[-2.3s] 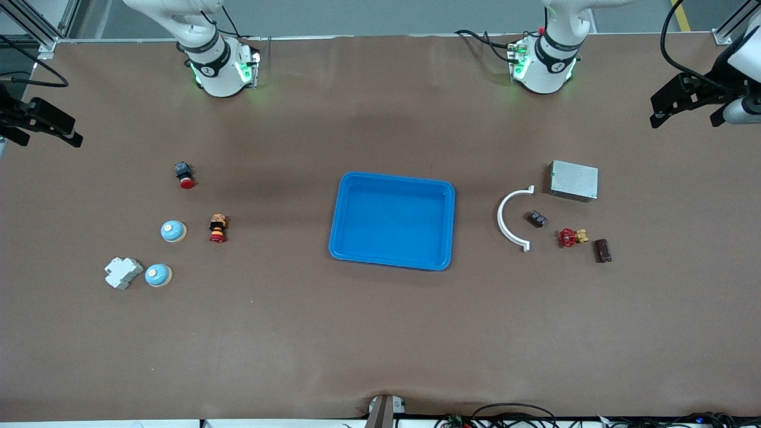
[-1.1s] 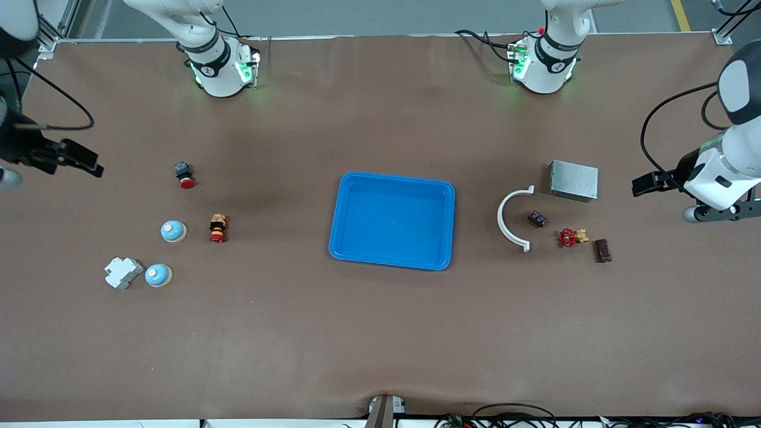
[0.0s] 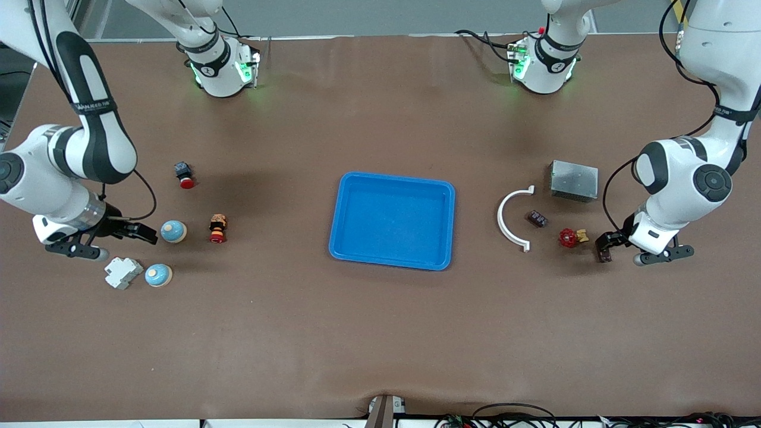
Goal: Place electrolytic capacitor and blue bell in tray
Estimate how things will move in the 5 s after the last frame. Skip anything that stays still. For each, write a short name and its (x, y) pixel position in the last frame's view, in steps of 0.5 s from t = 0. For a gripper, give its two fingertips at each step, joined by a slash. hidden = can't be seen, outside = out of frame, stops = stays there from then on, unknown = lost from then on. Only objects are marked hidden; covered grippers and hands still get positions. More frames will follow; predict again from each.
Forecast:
blue bell: (158, 275) (158, 275) (158, 275) (158, 275) (158, 275) (159, 276) (172, 269) (223, 249) (289, 224) (325, 210) (353, 200)
dark brown cylindrical capacitor: (603, 251) (610, 252) (618, 253) (618, 237) (573, 220) (508, 205) (453, 201) (429, 207) (427, 212) (430, 211) (434, 208)
robot's left gripper: (602, 250)/(626, 245) (600, 251)/(616, 248) (609, 254)/(618, 252) (618, 239)/(628, 237) (570, 220)/(580, 216) (509, 207)/(517, 201) (451, 198)/(459, 191) (428, 202)/(434, 195) (428, 209)/(434, 202) (426, 223)/(443, 202) (469, 232)/(491, 207)
robot's right gripper: (123, 237)/(154, 242) (130, 258)/(160, 263) (137, 269)/(165, 274) (137, 272)/(165, 277) (143, 273)/(166, 277) (146, 275)/(165, 278) (157, 269)/(177, 273) (207, 246)/(227, 254) (283, 215)/(302, 227) (321, 200)/(338, 213) (343, 191)/(359, 205)

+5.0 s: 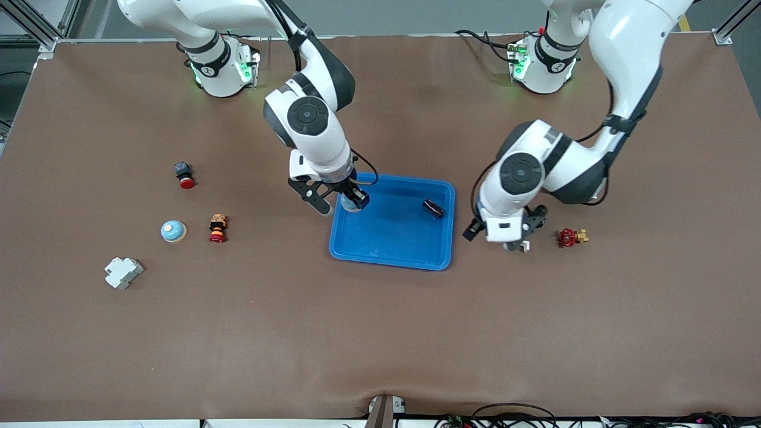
blue bell: (353, 200) (363, 195) (365, 198) (368, 200) stops
small black capacitor: (537, 219) hidden hidden (534, 227) (540, 233) (510, 231) (460, 229) (431, 234) (429, 242) stops
robot's left gripper: (471, 232)/(492, 207) (523, 237)/(544, 213) (530, 234)/(551, 212) (529, 229)/(544, 213) (541, 232)/(549, 224) (521, 231)/(528, 222) (456, 226)/(462, 216) (427, 232)/(432, 222) (428, 239)/(433, 230) (425, 248)/(431, 233) (434, 273)/(445, 244)
robot's right gripper: (344, 191)/(359, 204) (353, 186)/(368, 199) (355, 191)/(368, 203) (359, 192)/(373, 204) (362, 192)/(377, 208) (351, 191)/(372, 210) (289, 211)/(319, 225) (204, 237)/(237, 246) (158, 241)/(189, 245) (139, 236)/(171, 239) (146, 230)/(176, 234)

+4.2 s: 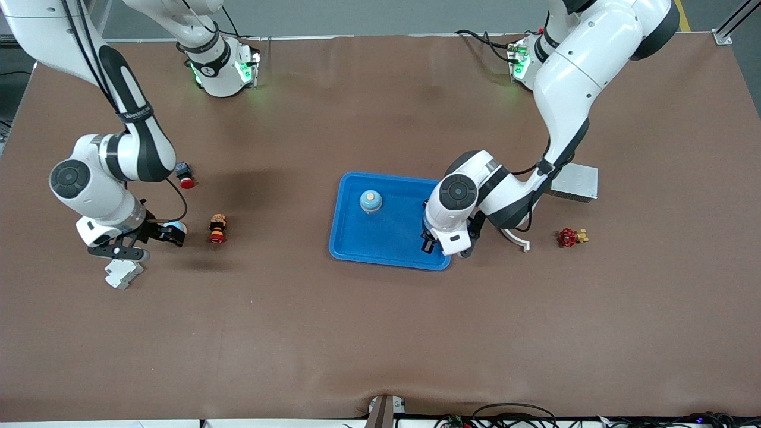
blue bell: (174, 231) (174, 231) (174, 231) (174, 231) (174, 231) (175, 232) (183, 226) (229, 211) (286, 201) (326, 213) (346, 231)
robot's left gripper: (428, 242)/(432, 232) (424, 255)/(433, 234) (443, 275)/(457, 245) (505, 278)/(536, 255) (588, 251)/(634, 238) (630, 208)/(681, 201) (641, 153)/(695, 149) (642, 135)/(695, 131) (641, 135)/(693, 131) (637, 127)/(689, 124) (635, 125)/(687, 123)
robot's right gripper: (146, 240)/(178, 244) (141, 234)/(172, 237) (148, 230)/(177, 234) (151, 231)/(181, 235) (153, 231)/(182, 234) (160, 233)/(178, 235) (168, 227)/(187, 231) (205, 212)/(225, 219) (277, 192)/(296, 202) (317, 206)/(334, 218) (334, 224)/(349, 237)

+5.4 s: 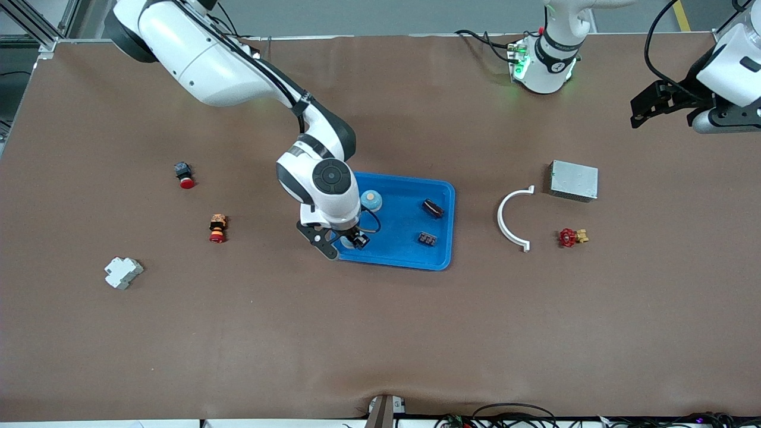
robot's right gripper: (342, 231)/(356, 244) (350, 231)/(364, 244) (356, 226)/(369, 240) (354, 228)/(367, 242) (355, 228)/(371, 244) (352, 226)/(372, 247) (322, 231)/(348, 250) (227, 250)/(263, 260) (155, 244)/(196, 247) (118, 230)/(162, 232) (75, 217)/(118, 218)

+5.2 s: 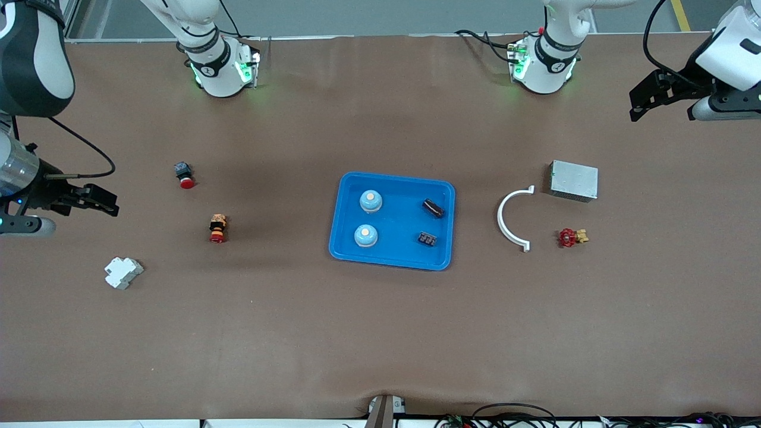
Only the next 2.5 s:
robot's right gripper: (72, 212)/(116, 212) (43, 195)/(89, 194) (35, 181)/(82, 179) (31, 173)/(79, 172) (23, 158)/(72, 157) (17, 149)/(67, 148)

